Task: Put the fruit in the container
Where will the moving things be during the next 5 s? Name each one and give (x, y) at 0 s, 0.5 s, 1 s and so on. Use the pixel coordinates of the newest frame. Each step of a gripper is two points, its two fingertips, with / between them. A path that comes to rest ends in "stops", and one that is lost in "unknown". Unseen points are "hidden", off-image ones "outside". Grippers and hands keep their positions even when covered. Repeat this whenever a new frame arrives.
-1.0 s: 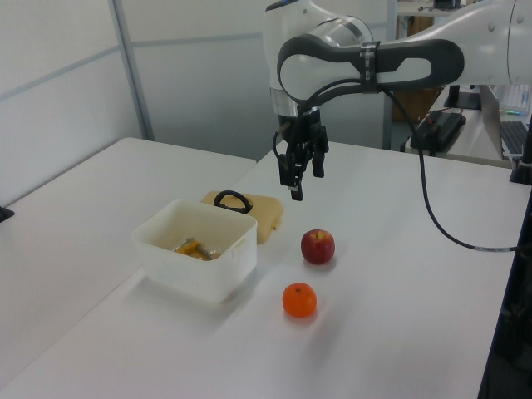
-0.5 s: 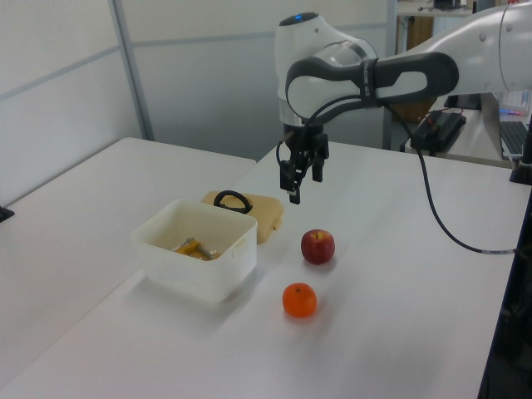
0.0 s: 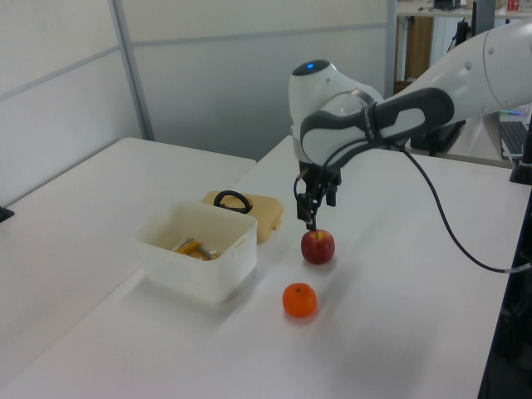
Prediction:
red apple: (318, 247) (318, 247) (318, 243) (306, 227) (267, 201) (240, 219) (231, 248) stops
orange: (299, 300) (299, 300) (299, 300) (299, 300) (299, 300) (299, 300) (299, 300) (299, 300) (299, 300) (299, 300) (286, 282)
gripper: (330, 207)/(312, 229) (333, 224)/(315, 247) (331, 232)/(314, 255) (322, 214)/(304, 234) (291, 174)/(265, 186) (250, 208)/(221, 218) (244, 205)/(210, 217) (274, 215)/(247, 235) (291, 265)/(269, 292) (305, 283)/(288, 313) (296, 278)/(280, 302)

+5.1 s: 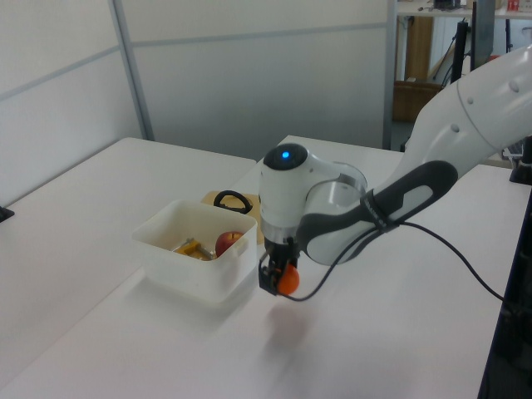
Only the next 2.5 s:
orange: (283, 278) (243, 220) (231, 227) hidden hidden hidden
gripper: (292, 271)/(275, 295) (254, 215)/(229, 230) (243, 221)/(216, 232) (241, 221)/(207, 234) (260, 214)/(228, 231) (290, 221)/(267, 246)

